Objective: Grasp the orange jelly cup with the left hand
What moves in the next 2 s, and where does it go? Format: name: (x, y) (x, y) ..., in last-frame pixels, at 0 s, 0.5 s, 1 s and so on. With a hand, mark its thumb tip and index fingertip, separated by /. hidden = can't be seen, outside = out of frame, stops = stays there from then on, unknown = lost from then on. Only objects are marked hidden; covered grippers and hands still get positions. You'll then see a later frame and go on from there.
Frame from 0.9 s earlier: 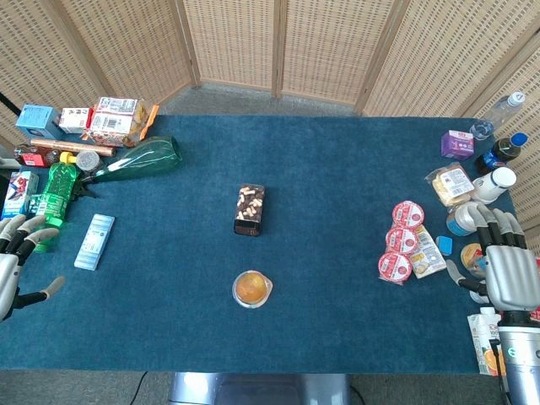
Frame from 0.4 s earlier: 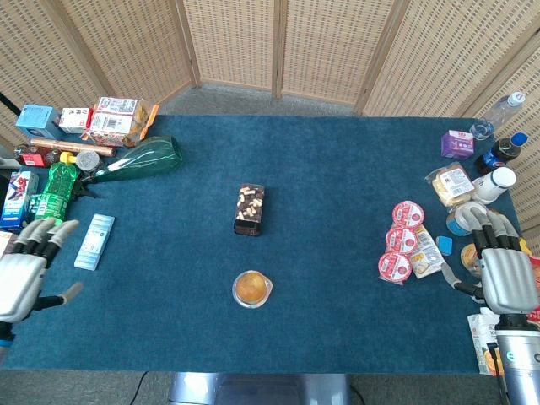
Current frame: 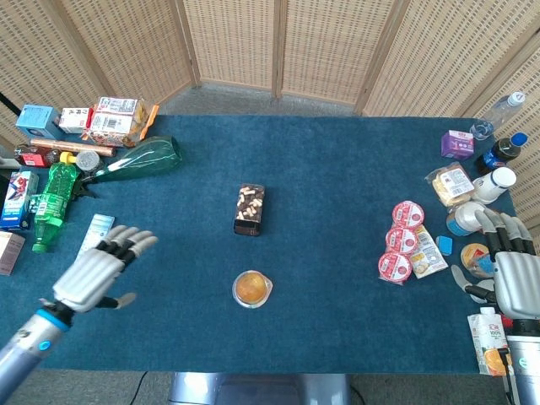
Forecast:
orange jelly cup: (252, 289) (252, 289) (252, 289) (252, 289) (237, 279)
left robot hand: (134, 296)/(157, 240) (190, 305)/(224, 259) (221, 310)/(257, 273) (233, 311)/(264, 280) (225, 294)/(243, 263)
right robot hand: (453, 267)/(478, 212) (466, 269)/(493, 214) (475, 271)/(505, 216) (490, 278)/(524, 221) (489, 276)/(522, 219)

